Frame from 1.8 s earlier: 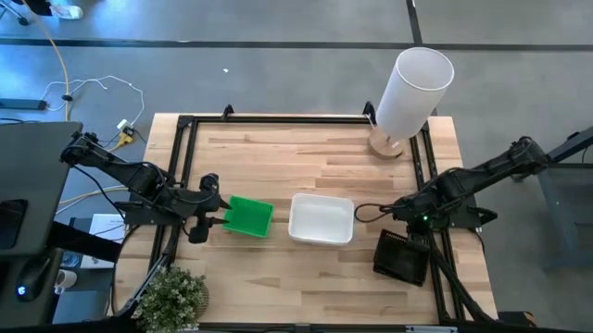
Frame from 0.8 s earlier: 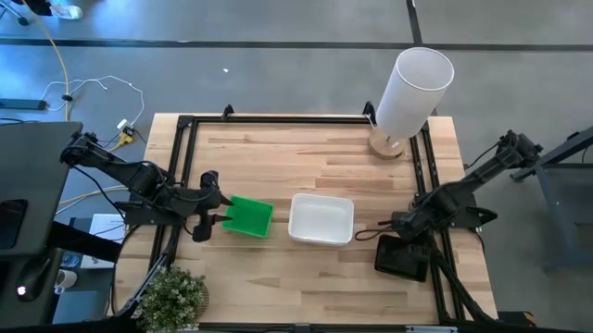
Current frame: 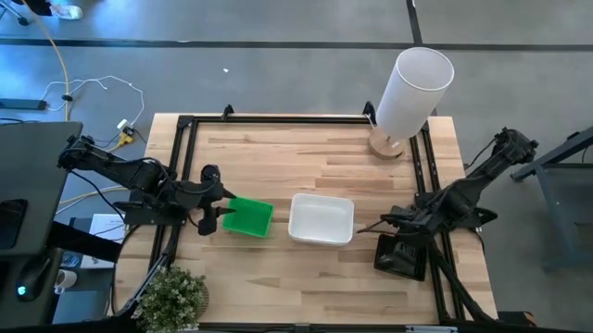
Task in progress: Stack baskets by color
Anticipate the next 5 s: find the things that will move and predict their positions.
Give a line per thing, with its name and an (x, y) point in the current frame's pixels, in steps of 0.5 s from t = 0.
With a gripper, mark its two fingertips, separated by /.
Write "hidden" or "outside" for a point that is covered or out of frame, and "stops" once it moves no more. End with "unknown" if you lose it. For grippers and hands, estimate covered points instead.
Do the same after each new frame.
black plastic basket: (401, 257) (401, 257) (400, 256) (400, 253) (399, 250) (398, 245) (396, 237) (395, 230) stops
robot's left gripper: (236, 198)/(236, 210) (236, 197)/(236, 209) (236, 197)/(236, 208) (236, 197)/(236, 208) (236, 197)/(236, 208) (236, 197)/(236, 208) (236, 197)/(236, 209) (236, 197)/(236, 209) (239, 214)/(238, 226) (243, 228)/(241, 240) (246, 219)/(246, 230)
robot's right gripper: (392, 247)/(394, 240) (388, 277)/(390, 272) (400, 293)/(403, 288) (411, 297)/(416, 293) (409, 286)/(415, 282) (397, 275)/(403, 271) (384, 265)/(390, 262) (380, 259)/(386, 255) (364, 260)/(369, 257) (353, 249)/(357, 244) (351, 247)/(355, 241)

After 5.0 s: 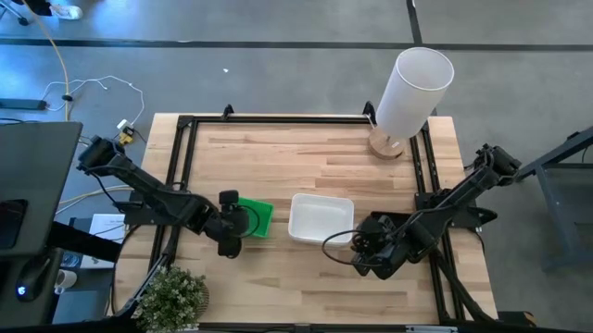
robot's left gripper: (246, 219)/(246, 230) (239, 217)/(239, 228) (239, 221)/(239, 231) (240, 219)/(240, 230) (252, 210)/(250, 222) (235, 196)/(233, 208) (228, 199)/(225, 210) (227, 203)/(224, 214) (230, 206)/(226, 217) stops
robot's right gripper: (351, 247)/(355, 241) (352, 247)/(356, 241) (352, 246)/(356, 241) (351, 244)/(355, 238) (344, 217)/(347, 210) (355, 203)/(358, 195) (371, 213)/(370, 205) (379, 213)/(377, 205) (380, 220)/(377, 212) stops

